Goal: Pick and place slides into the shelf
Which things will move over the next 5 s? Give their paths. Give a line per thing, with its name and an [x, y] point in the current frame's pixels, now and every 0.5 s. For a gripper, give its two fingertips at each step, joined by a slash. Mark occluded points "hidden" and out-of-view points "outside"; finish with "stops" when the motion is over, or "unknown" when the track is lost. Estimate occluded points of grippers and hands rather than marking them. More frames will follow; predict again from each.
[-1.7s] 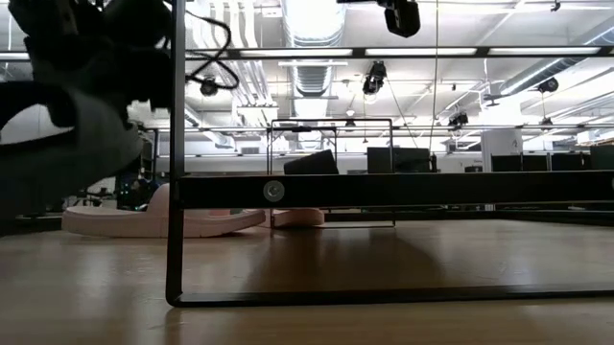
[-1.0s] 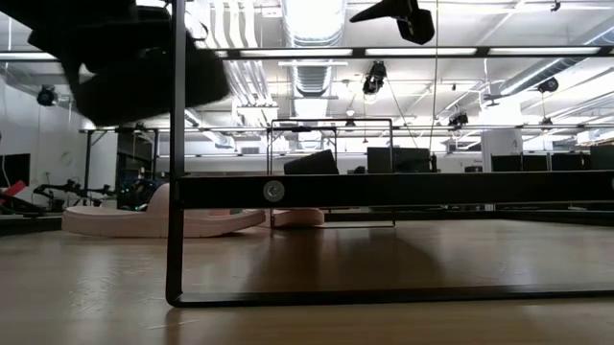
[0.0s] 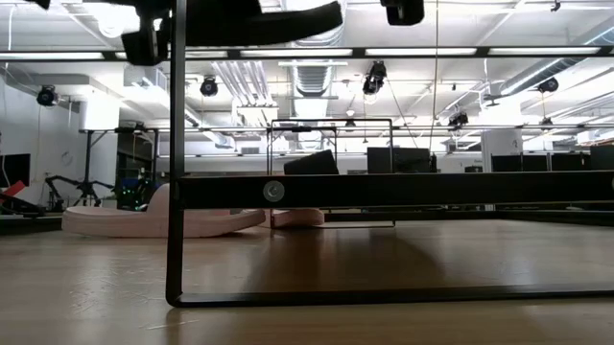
black slide sandal: [244, 17] [248, 11] [251, 5] [251, 1] [251, 1] [249, 0] [249, 0] [262, 1] [305, 11] [332, 23] [330, 48]
robot's right gripper: outside outside outside/[364, 6] outside/[357, 1] outside outside outside outside outside/[365, 6] [397, 8]/[400, 15] [409, 33]/[412, 40]

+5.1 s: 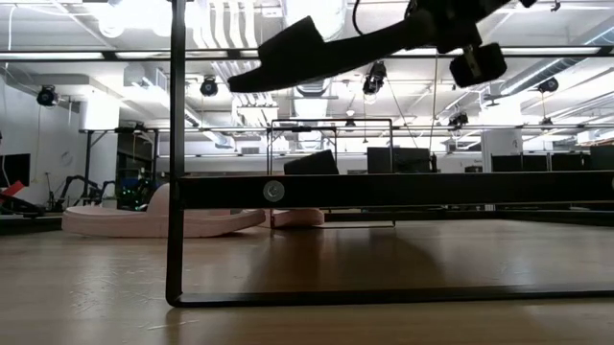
black slide sandal: [328, 54] [340, 97] [338, 116] [337, 134] [338, 150] [349, 153] [354, 157] [358, 160] [358, 162] [358, 164] [362, 167]
robot's right gripper: [403, 38]/[406, 44] [414, 76]/[417, 82] [418, 96]/[421, 102] [424, 107]/[428, 113] [403, 139]/[407, 145] [412, 138]/[416, 144] [419, 152]/[423, 157] [418, 156]/[422, 162] [413, 152]/[421, 162] [410, 143]/[427, 165] [422, 155]/[447, 183]

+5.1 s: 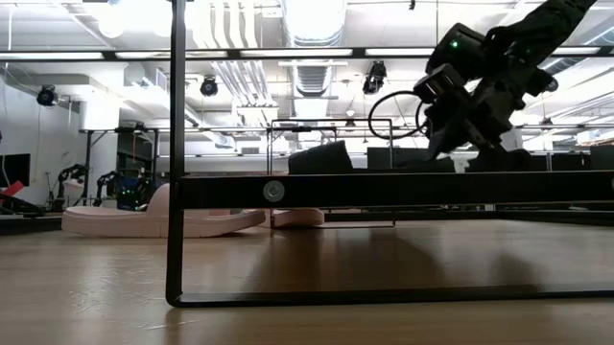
robot's left gripper: outside outside outside outside [213, 10]/outside [196, 69]/[209, 34] [175, 107]/[197, 83] [158, 159]/[185, 144] [155, 169]/[182, 151] [167, 181]/[193, 160] [163, 191]/[190, 171]
robot's right gripper: [429, 162]/[456, 189] [401, 143]/[422, 172] [409, 149]/[430, 175] [414, 137]/[433, 161] [416, 86]/[428, 114] [418, 78]/[429, 107] [421, 67]/[431, 96] [424, 57]/[432, 87] stops

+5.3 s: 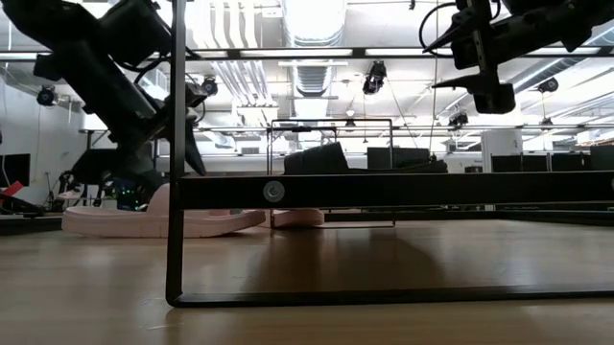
pink slide sandal: [163, 214] [165, 213] [168, 211] [151, 206] [165, 158] [199, 104] [237, 75] [266, 60] [285, 48] [291, 47] [292, 48]
robot's left gripper: [178, 196]/[204, 175] [187, 195]/[206, 181] [197, 183]/[198, 183] [173, 179]/[173, 179] [180, 131]/[180, 131] [213, 69]/[213, 69] [250, 40]/[250, 40] [278, 25]/[278, 25] [293, 11]/[293, 11] [301, 14]/[301, 14] [302, 15]/[302, 15]
robot's right gripper: [424, 55]/[432, 85] [422, 51]/[430, 81] [422, 51]/[430, 81] [423, 51]/[430, 81] [422, 50]/[430, 81] [417, 26]/[421, 58] [407, 31]/[412, 64] [387, 25]/[390, 58] [383, 19]/[386, 52] [383, 16]/[385, 50] [379, 23]/[382, 57]

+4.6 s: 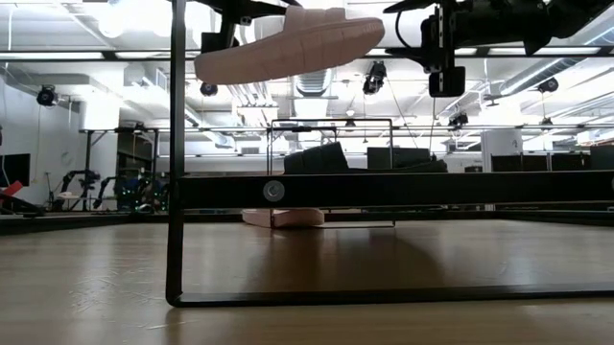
pink slide sandal: [292, 47] [293, 48] [286, 48] [287, 41] [288, 35] [299, 29] [315, 21] [320, 18] [329, 21] [338, 15] [340, 19]
robot's left gripper: [301, 13]/[301, 13] [303, 14]/[303, 14] [302, 12]/[302, 12] [302, 9]/[302, 9] outside outside outside outside outside stops
robot's right gripper: [383, 16]/[385, 50] [377, 24]/[380, 58] [346, 18]/[351, 50] [349, 30]/[351, 38] [350, 32]/[351, 35] [355, 24]/[356, 27] [378, 25]/[379, 28] [384, 17]/[385, 20] [402, 17]/[403, 20] [421, 9]/[422, 13] [433, 15]/[435, 19]

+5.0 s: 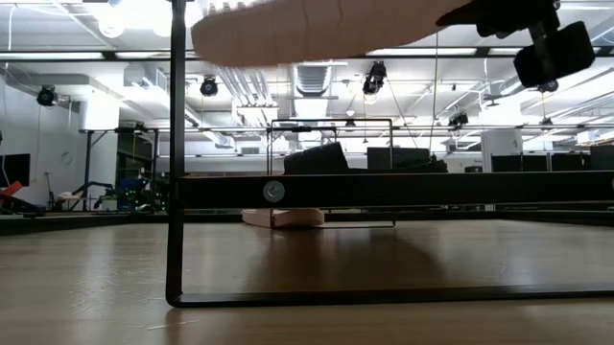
pink slide sandal: [340, 19] [368, 36] [393, 42] [404, 48] [390, 74] [365, 74] [374, 72] [392, 102] [404, 114] [414, 120] [418, 122]
robot's right gripper: [433, 15]/[435, 19] [469, 31]/[471, 35] [499, 39]/[501, 43] [515, 35]/[517, 40] [495, 57]/[497, 62] [493, 67]/[496, 72] [515, 84]/[518, 89] [521, 109]/[525, 114] [532, 129]/[536, 135] [548, 148]/[556, 157] [548, 147]/[558, 160]

